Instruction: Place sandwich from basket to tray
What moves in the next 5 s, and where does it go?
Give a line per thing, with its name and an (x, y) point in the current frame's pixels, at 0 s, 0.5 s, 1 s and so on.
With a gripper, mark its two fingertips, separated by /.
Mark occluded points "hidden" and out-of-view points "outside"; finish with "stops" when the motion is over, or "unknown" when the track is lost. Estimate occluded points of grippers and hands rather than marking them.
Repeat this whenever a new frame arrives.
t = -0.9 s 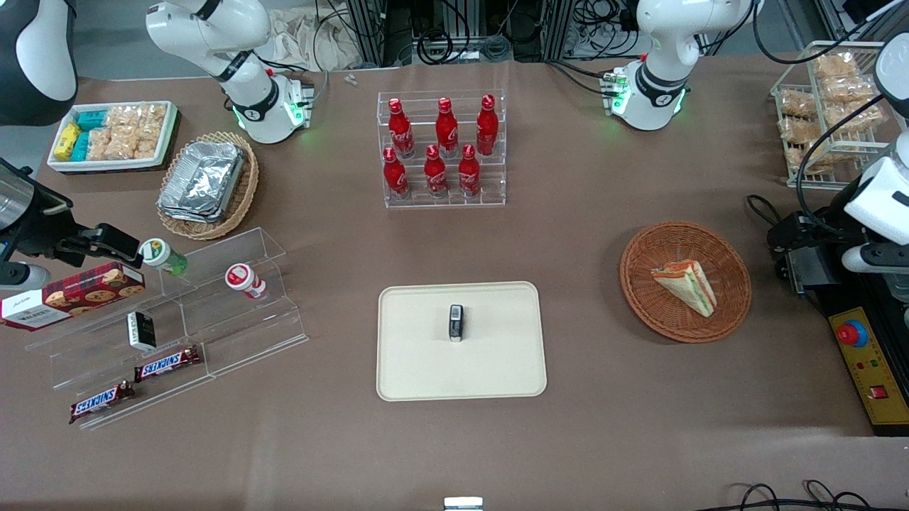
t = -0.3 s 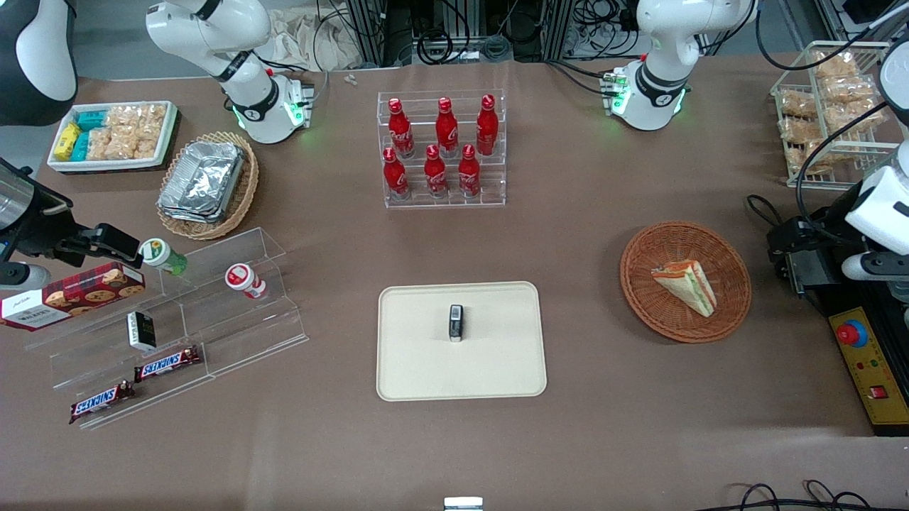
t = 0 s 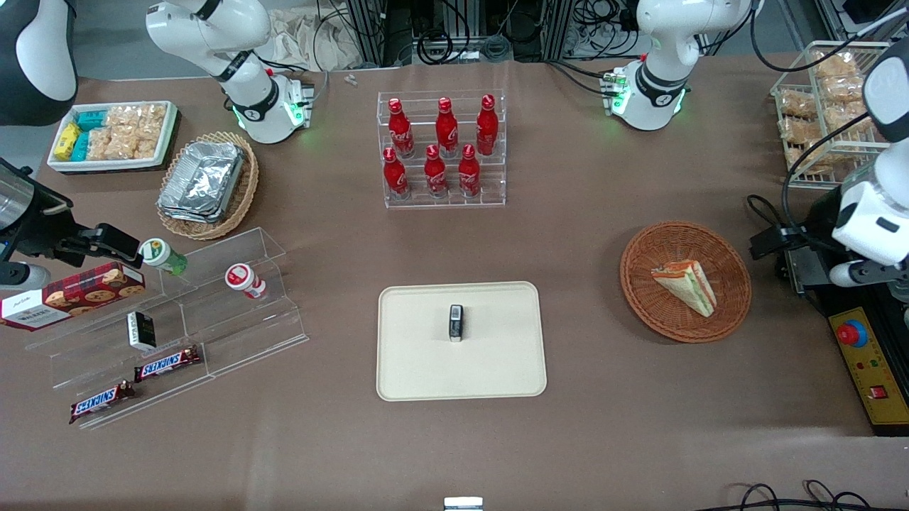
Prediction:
wrapped triangular sandwich: (687, 285) (687, 285) (687, 285) (687, 285) (687, 285) (687, 285) (686, 292) (696, 303) (693, 306) (669, 306) (645, 305)
gripper: (753, 256)/(804, 248) (717, 272)/(754, 253) (704, 291)/(723, 262) (690, 291)/(707, 263) (679, 293)/(695, 266) (677, 292)/(690, 269) (677, 290)/(681, 283) (686, 310)/(690, 304) (727, 288)/(732, 283) (736, 272)/(744, 268) (639, 294)/(648, 292)

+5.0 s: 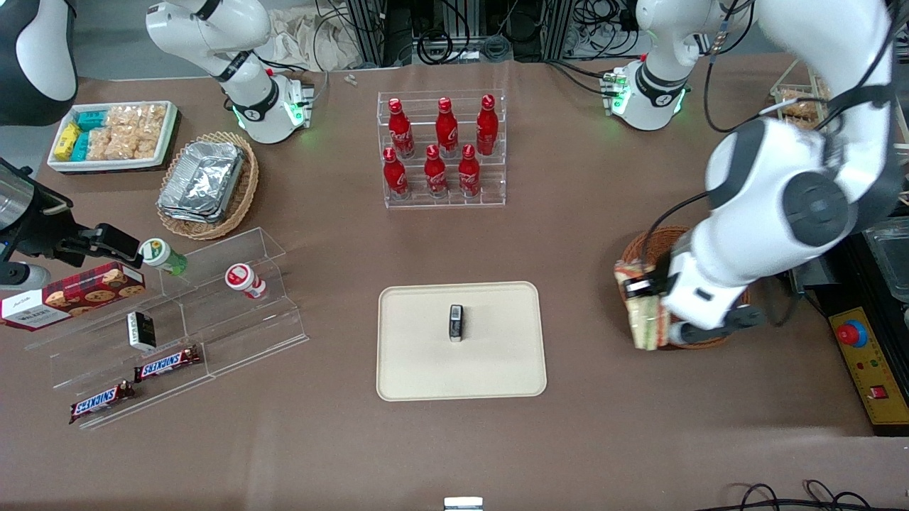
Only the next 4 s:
wrapped triangular sandwich: (643, 305) (557, 326) (531, 339) (523, 342) stops
gripper: (631, 296)/(639, 294) (547, 314)/(555, 313) (521, 331)/(528, 330) (511, 333)/(523, 332) (505, 343)/(543, 339) (600, 330)/(647, 313) (716, 309)/(761, 290) (722, 276)/(772, 270) (737, 256)/(788, 250)

